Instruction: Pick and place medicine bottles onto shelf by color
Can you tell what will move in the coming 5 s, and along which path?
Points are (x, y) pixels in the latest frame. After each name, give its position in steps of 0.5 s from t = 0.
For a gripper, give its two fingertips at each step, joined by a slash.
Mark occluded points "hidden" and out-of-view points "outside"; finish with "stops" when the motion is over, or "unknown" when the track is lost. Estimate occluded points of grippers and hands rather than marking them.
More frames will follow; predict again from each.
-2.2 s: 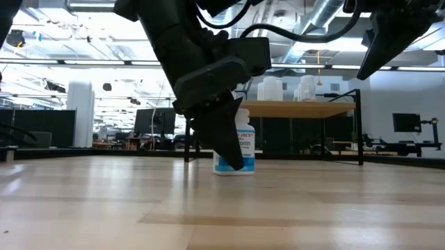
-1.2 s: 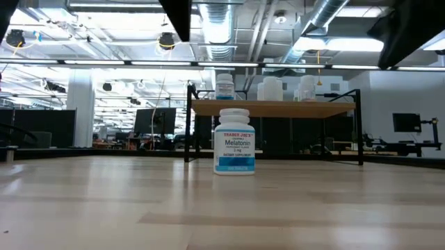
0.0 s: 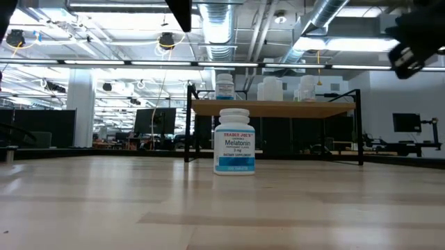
robot's left gripper: (186, 32)/(186, 32) (186, 32)/(186, 32) (186, 33)/(186, 33) (195, 30)/(195, 30) (196, 31)/(196, 30) (196, 32)/(196, 29) (193, 32)/(194, 27) (188, 38)/(185, 34) (135, 105)/(113, 102) (143, 108)/(127, 101) (205, 97)/(206, 91)
robot's right gripper: (394, 22)/(383, 33) (370, 31)/(361, 38) (355, 75)/(349, 80) (353, 84)/(347, 88) (355, 86)/(349, 90) (359, 60)/(352, 64) (356, 65)/(350, 71) stops

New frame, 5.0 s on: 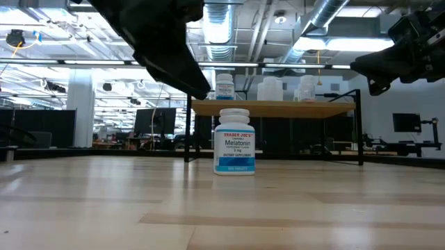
white melatonin bottle with blue label: (234, 142) (236, 142) (244, 142) (246, 142) (246, 142) (245, 142) (237, 119) (216, 60) (218, 64) (220, 65) (227, 65)
robot's left gripper: (205, 97)/(206, 91) (203, 103)/(208, 96) (218, 126)/(224, 126) (223, 131)/(231, 130) (252, 136)/(266, 138) (250, 143)/(263, 145) (254, 129)/(261, 128) (218, 50)/(222, 47) (225, 67)/(227, 65) (228, 58)/(229, 56) (236, 68)/(237, 66)

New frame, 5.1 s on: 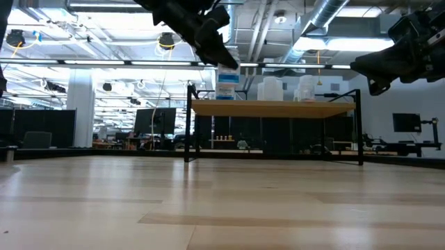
white melatonin bottle with blue label: (229, 65) (225, 79) (227, 83) stops
robot's left gripper: (235, 70)/(236, 68) (232, 81)/(232, 81) (232, 85)/(232, 85) (231, 83)/(233, 85) (236, 71)/(238, 73) (249, 47)/(251, 47) (259, 39)/(262, 35) (204, 60)/(200, 56) (141, 76)/(132, 71) (133, 66)/(130, 62) (121, 57)/(118, 53)

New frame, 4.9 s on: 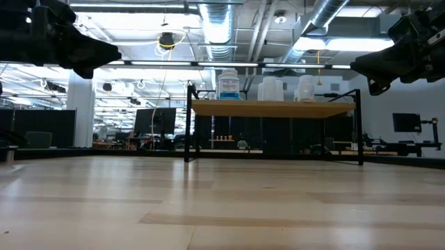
robot's left gripper: (121, 56)/(118, 51) (122, 63)/(119, 59) (123, 68)/(120, 65) stops
robot's right gripper: (356, 65)/(350, 70) (356, 65)/(350, 70) (356, 65)/(350, 70) (356, 64)/(350, 70) (361, 10)/(354, 18) (328, 7)/(326, 14) (291, 65)/(292, 68) (295, 79)/(298, 80) (301, 88)/(305, 89) (301, 88)/(305, 89) (288, 55)/(291, 56)

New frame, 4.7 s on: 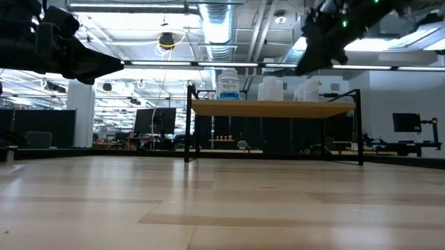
robot's right gripper: (293, 73)/(297, 74) (291, 63)/(294, 63) (284, 84)/(287, 84) (282, 89)/(285, 89) (276, 87)/(279, 87) (277, 88)/(280, 87) (271, 66)/(274, 66) (254, 69)/(257, 70) (244, 80)/(247, 80) (243, 88)/(245, 87) (247, 91)/(250, 90)

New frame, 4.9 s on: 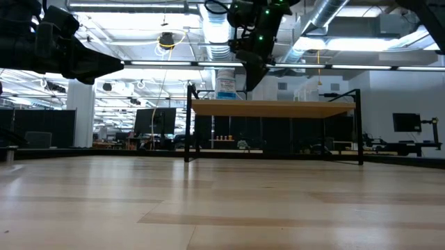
robot's right gripper: (247, 90)/(249, 90) (255, 93)/(258, 92) (255, 86)/(257, 85) (279, 70)/(281, 70) (288, 78)/(289, 79) (284, 87)/(285, 87) (276, 87)/(278, 86) (279, 83)/(281, 83) (252, 50)/(253, 51) (216, 56)/(217, 57) (213, 81)/(215, 82)

